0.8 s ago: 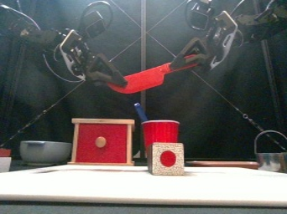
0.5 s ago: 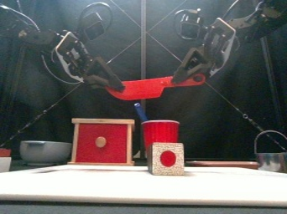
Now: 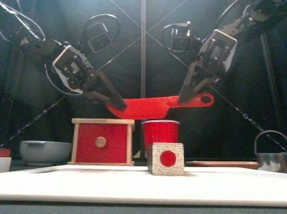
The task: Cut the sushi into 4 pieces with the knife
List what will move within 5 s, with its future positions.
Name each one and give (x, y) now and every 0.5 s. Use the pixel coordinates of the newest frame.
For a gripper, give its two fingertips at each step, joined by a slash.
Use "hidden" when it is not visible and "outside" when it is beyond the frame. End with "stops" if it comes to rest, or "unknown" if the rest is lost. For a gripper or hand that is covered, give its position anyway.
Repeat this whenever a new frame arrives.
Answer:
red plastic knife: (157, 106) (161, 126) (164, 130) (167, 138) (169, 151) (167, 156) (167, 135) (169, 127) (171, 137) (172, 153) (176, 156)
left gripper: (125, 109)/(123, 107) (126, 125)/(124, 123) (128, 129)/(126, 128) (129, 138)/(127, 136) (129, 152)/(127, 150) (130, 158)/(129, 155) (130, 136)/(129, 134) (129, 128)/(128, 126) (129, 140)/(128, 137) (129, 155)/(128, 153) (133, 159)/(131, 157)
right gripper: (181, 103)/(179, 101) (188, 126)/(186, 124) (191, 129)/(189, 127) (195, 137)/(193, 135) (199, 151)/(197, 149) (196, 155)/(194, 153) (195, 134)/(193, 132) (200, 125)/(198, 123) (204, 135)/(202, 134) (207, 153)/(205, 151) (211, 158)/(208, 155)

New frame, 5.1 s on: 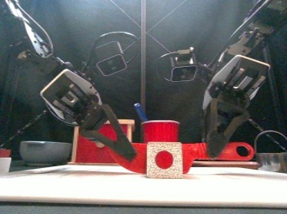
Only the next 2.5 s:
red plastic knife: (176, 156) (171, 149) (171, 124) (174, 126) (173, 150) (175, 157)
left gripper: (134, 159)/(132, 157) (132, 151)/(131, 149) (129, 124)/(128, 122) (128, 127)/(127, 125) (125, 152)/(124, 149) (126, 159)/(126, 156)
right gripper: (212, 158)/(209, 155) (202, 149)/(200, 147) (205, 124)/(203, 122) (211, 126)/(208, 125) (214, 151)/(210, 148) (216, 158)/(212, 156)

